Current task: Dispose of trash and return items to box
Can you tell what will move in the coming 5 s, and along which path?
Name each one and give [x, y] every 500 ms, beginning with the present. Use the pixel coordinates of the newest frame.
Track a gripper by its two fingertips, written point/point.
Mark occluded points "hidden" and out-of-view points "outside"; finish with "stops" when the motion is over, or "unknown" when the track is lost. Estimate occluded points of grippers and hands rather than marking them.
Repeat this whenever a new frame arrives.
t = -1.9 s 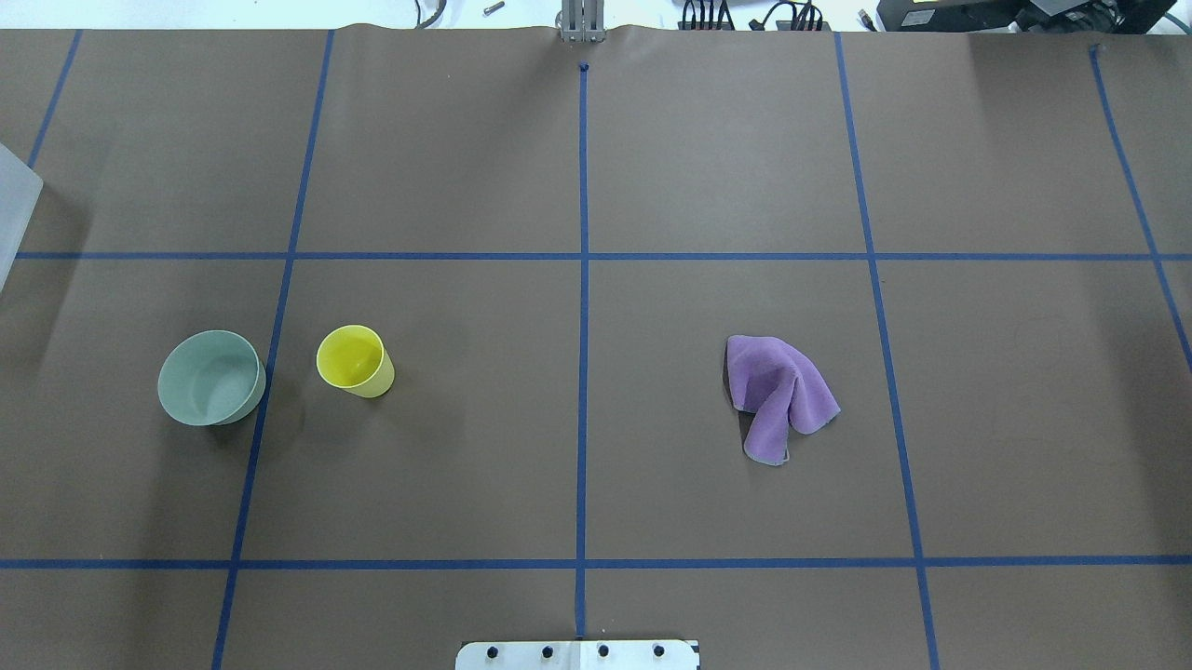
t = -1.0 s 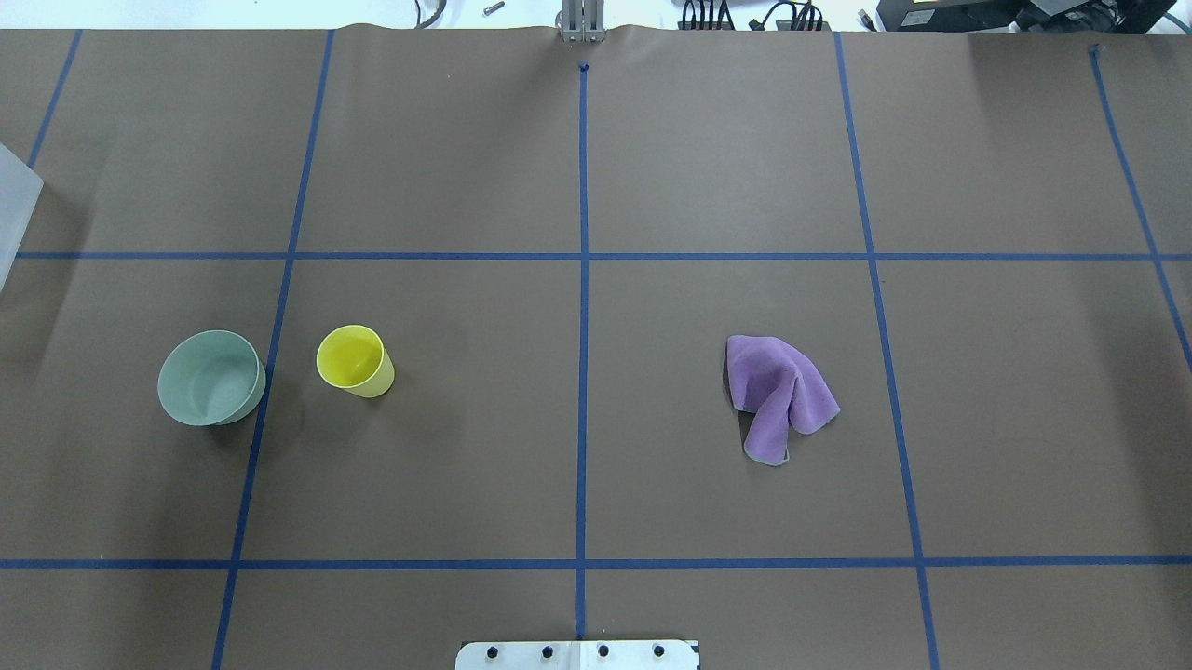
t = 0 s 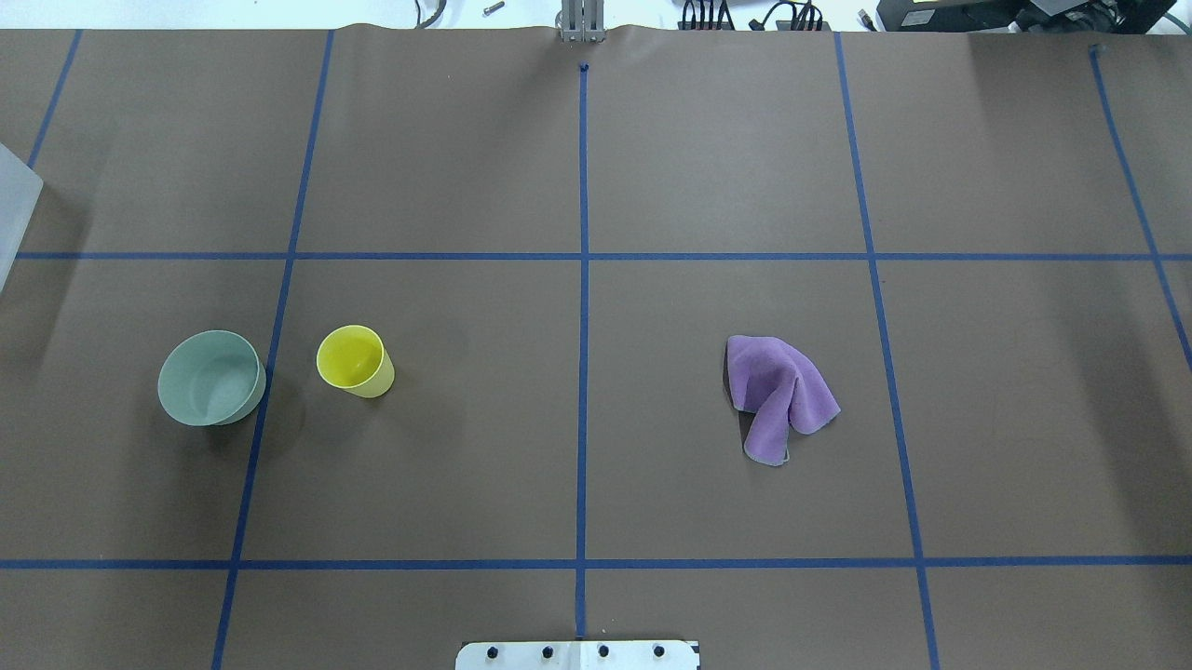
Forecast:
pale green bowl: [212, 378] [212, 378] [212, 378] [212, 373] [200, 349] [88, 260] hidden hidden hidden hidden hidden
robot's left gripper: outside [34, 282]/[92, 300] [124, 336]/[176, 349] [190, 363]/[209, 369] [187, 354]/[188, 354] [52, 259]/[53, 260] outside outside outside outside outside

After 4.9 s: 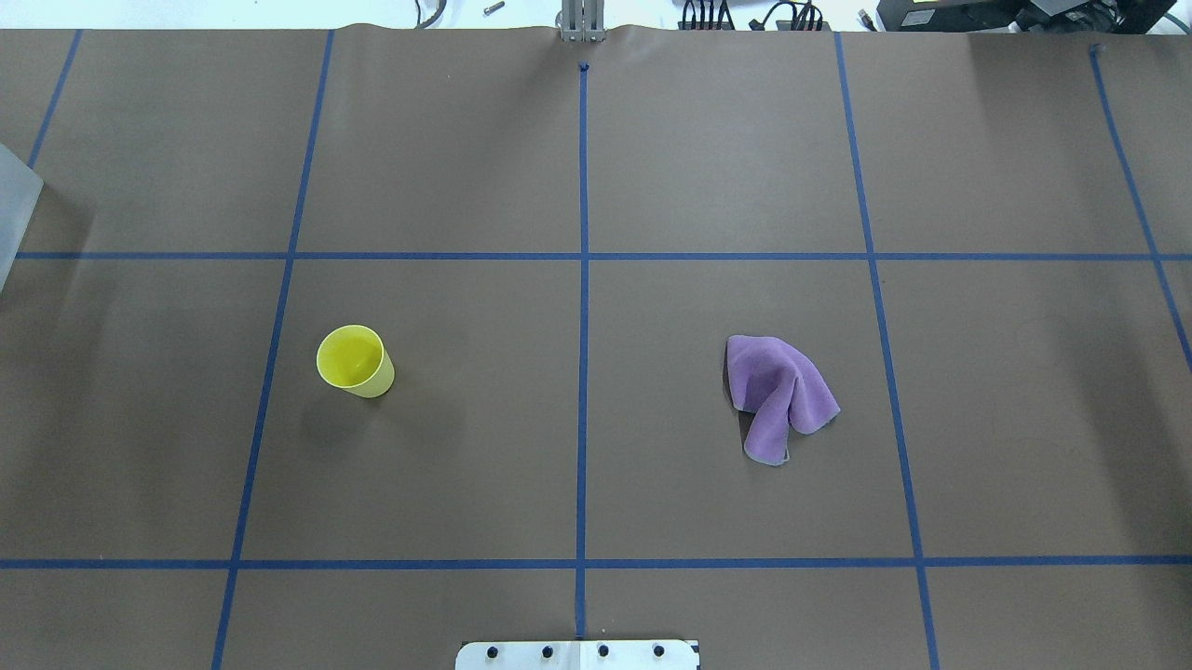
yellow cup: [354, 361] [354, 361] [354, 361] [354, 361] [354, 361] [358, 360] [353, 346] [235, 283] [141, 233] hidden hidden
robot's left gripper: outside outside outside [58, 212]/[126, 218] [240, 313]/[306, 317] [310, 350]/[362, 352] [343, 352]/[345, 352] [286, 301]/[288, 301] [46, 211]/[48, 211] outside outside
robot's right gripper: outside outside outside outside outside outside outside outside outside [1140, 243]/outside [958, 256]/[1032, 264]

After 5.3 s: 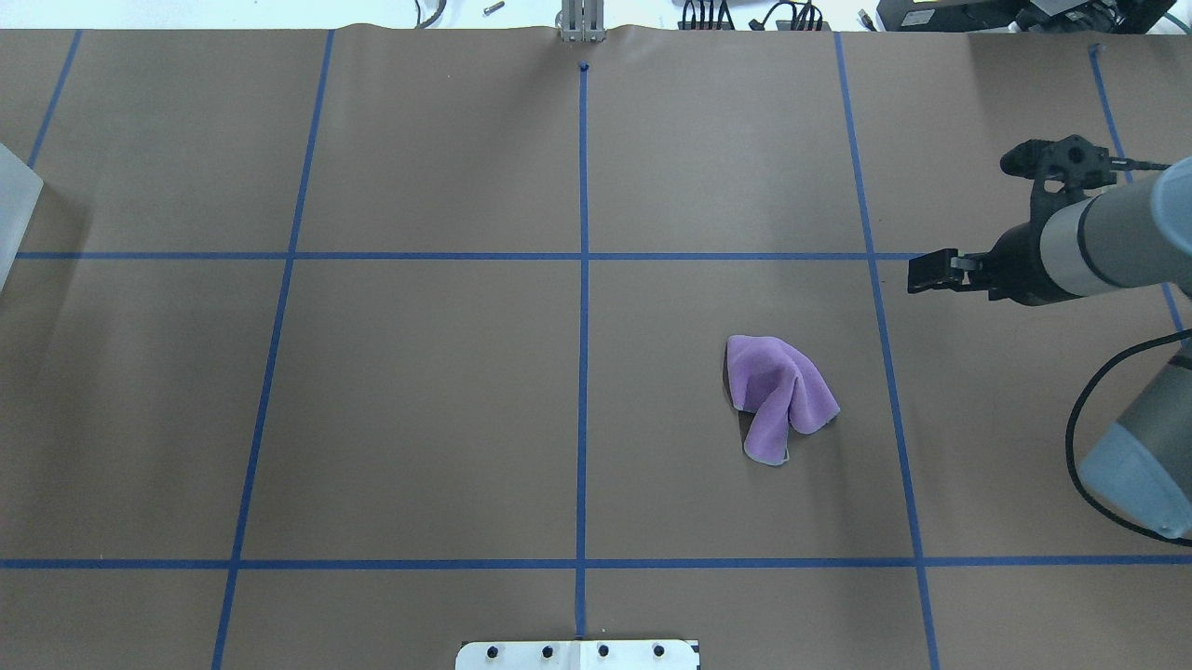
purple cloth: [778, 393] [778, 393] [778, 393] [778, 393] [778, 393] [775, 395] [795, 381] [917, 284] [983, 249] hidden hidden
robot's right gripper: [911, 283]/[986, 289] [887, 310]/[962, 313] [871, 324]/[944, 324] [819, 318]/[893, 318] [757, 360]/[832, 357] [779, 393]/[816, 390] [812, 375]/[813, 375] [960, 263]/[961, 263] [1144, 207]/[1146, 207] outside outside

